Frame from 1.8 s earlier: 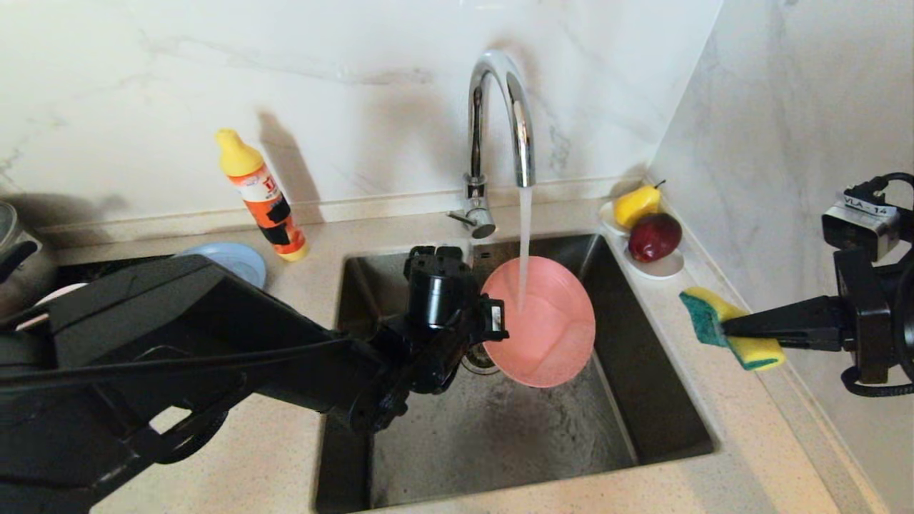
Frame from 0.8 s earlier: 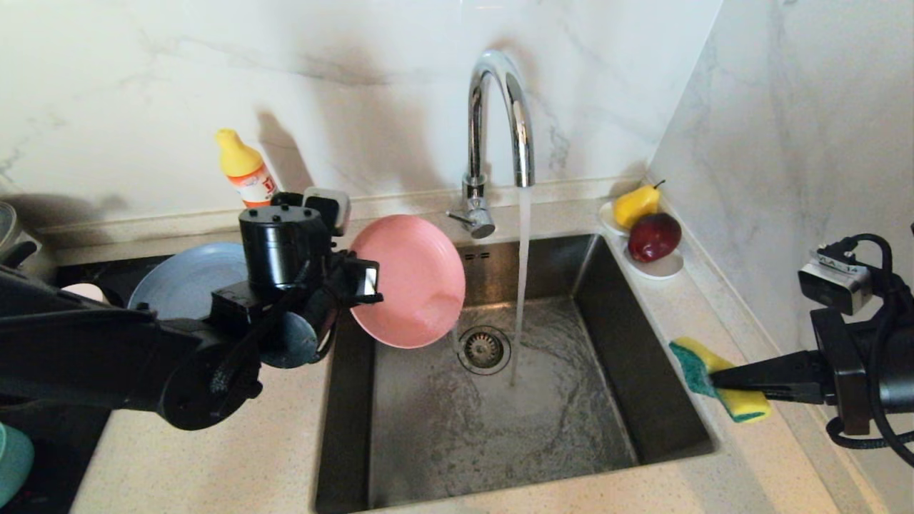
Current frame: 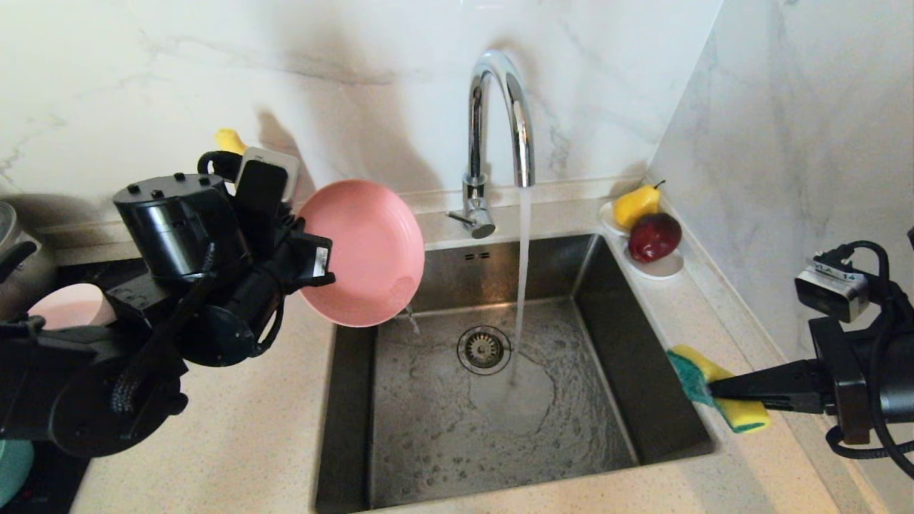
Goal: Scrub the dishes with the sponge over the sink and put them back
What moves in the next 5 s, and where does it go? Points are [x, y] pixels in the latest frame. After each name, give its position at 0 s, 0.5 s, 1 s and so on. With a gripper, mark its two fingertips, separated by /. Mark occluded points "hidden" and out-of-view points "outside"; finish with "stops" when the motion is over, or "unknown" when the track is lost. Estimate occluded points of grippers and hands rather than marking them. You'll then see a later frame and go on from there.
pink plate: [356, 253] [345, 266] [308, 320] [216, 418] [181, 430] [172, 408] [172, 413] stops
yellow and green sponge: [715, 388] [711, 390] [699, 389] [682, 387] [671, 387] [665, 384] [662, 383] [659, 384] [660, 386] [669, 382] [679, 378]
robot's left gripper: [294, 223]/[295, 223] [283, 232]/[284, 233] [223, 293]/[224, 293] [119, 407]/[120, 407] [86, 427]/[87, 426] [81, 424]/[82, 424] [77, 434]/[87, 429] [56, 417]/[112, 386] [91, 297]/[92, 296] [188, 190]/[189, 190] outside
robot's right gripper: [715, 389]/[716, 390] [711, 390]/[712, 391] [698, 390]/[699, 391] [681, 388]/[681, 389] [671, 388]/[671, 389] [665, 386]/[665, 387] [662, 385]/[662, 386] [657, 387]/[658, 388] [659, 386]/[660, 387] [678, 373]/[679, 374] [685, 371]/[686, 372]

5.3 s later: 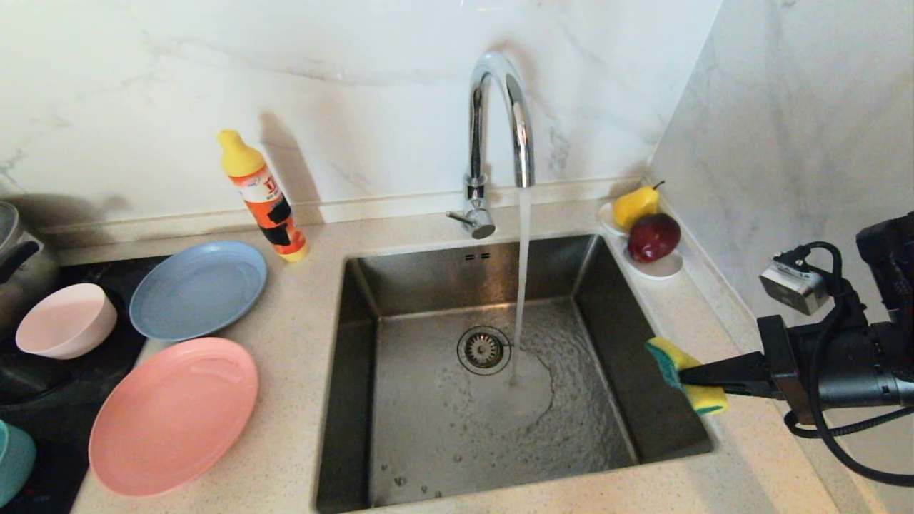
yellow and green sponge: [685, 376] [690, 377] [707, 372] [715, 380] [718, 393] [721, 406] [718, 401] [719, 401] [722, 405] [726, 413] [731, 423]
robot's right gripper: [685, 376]/[686, 377] [690, 379]/[691, 380] [708, 373]/[709, 373] [740, 401]/[741, 401] [738, 405]/[739, 405] [725, 409]/[726, 409] [722, 405]/[724, 405] [724, 405]/[725, 405] [725, 410]/[727, 410] [731, 423]/[733, 422] [738, 435]/[739, 434]

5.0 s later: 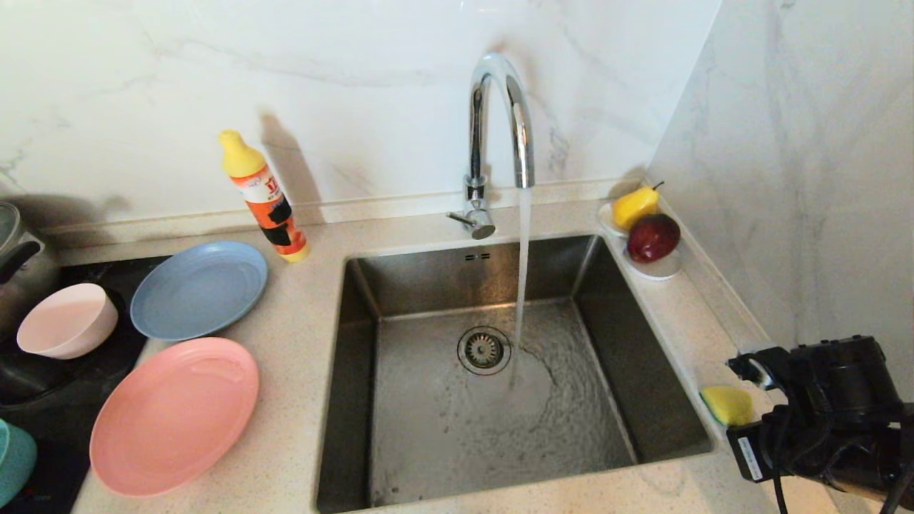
robot's left gripper: outside outside outside outside outside outside outside outside outside outside [64, 393]/[64, 393]
robot's right gripper: [738, 435]/[739, 434] [727, 439]/[753, 433] [710, 439]/[766, 426] [704, 407]/[768, 398] [761, 376]/[763, 376] [900, 450]/[902, 449] outside outside stops

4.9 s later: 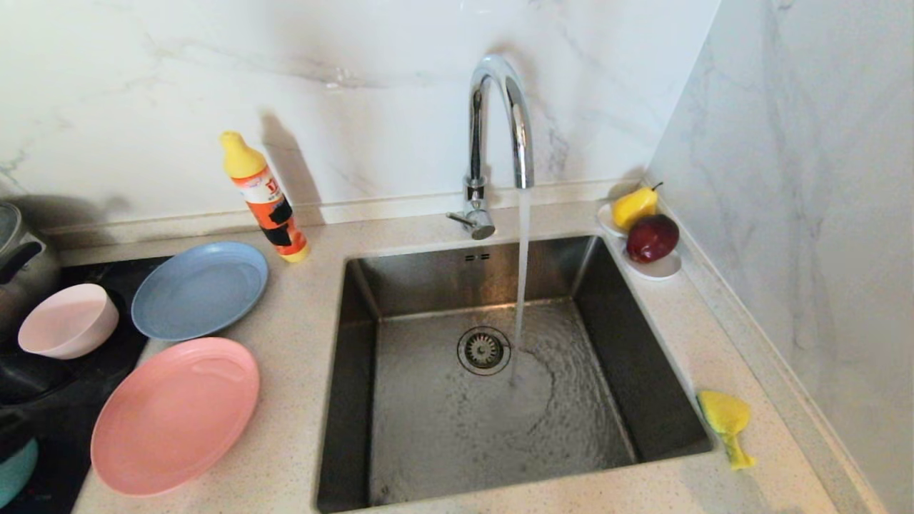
robot's left gripper: [21, 420]/[22, 421] [293, 292]/[293, 292] [406, 296]/[407, 297] [438, 294]/[439, 294] [451, 258]/[452, 257] [456, 245]/[456, 245] [458, 233]/[458, 233] [456, 219]/[457, 219] [456, 215]/[456, 214] [452, 211]/[452, 210] [448, 213]/[448, 212]

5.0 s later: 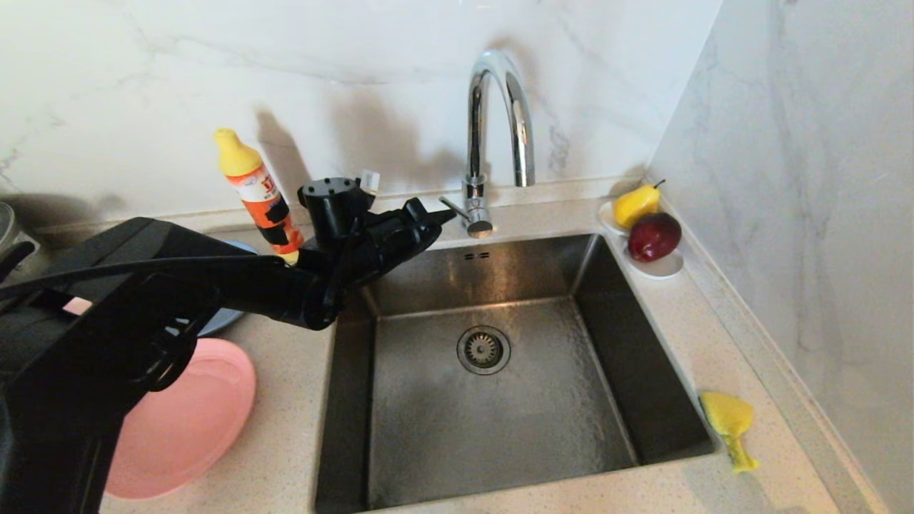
robot's left gripper: [448, 213]/[448, 212] [409, 187]/[410, 187] [253, 185]/[254, 185] outside outside [76, 239]/[77, 239] [116, 271]/[117, 271] [132, 291]/[160, 277] [135, 305]/[183, 274] [141, 312]/[192, 273] [123, 291]/[180, 247]

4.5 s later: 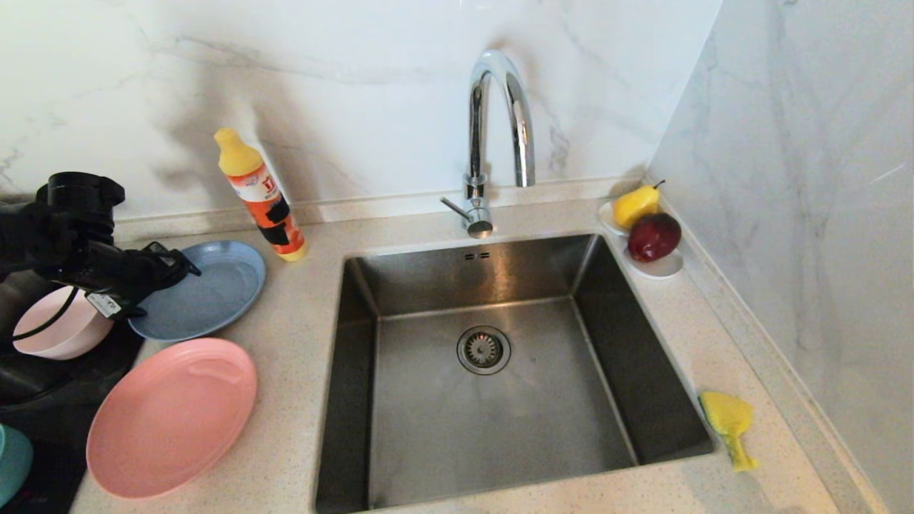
blue plate: [197, 291] [197, 291] [197, 291] [196, 289] [191, 278] [187, 268] [177, 258] [166, 248] [164, 294] [162, 333] [157, 367]
robot's left gripper: [141, 312]/[193, 273] [120, 291]/[178, 247] [110, 324]/[172, 277] [124, 335]/[182, 289] [134, 328]/[175, 296] [134, 305]/[135, 304] [110, 283]/[111, 282] [90, 265]/[90, 264] [77, 313]/[78, 312] [53, 367]/[54, 366] [67, 397]/[68, 397]

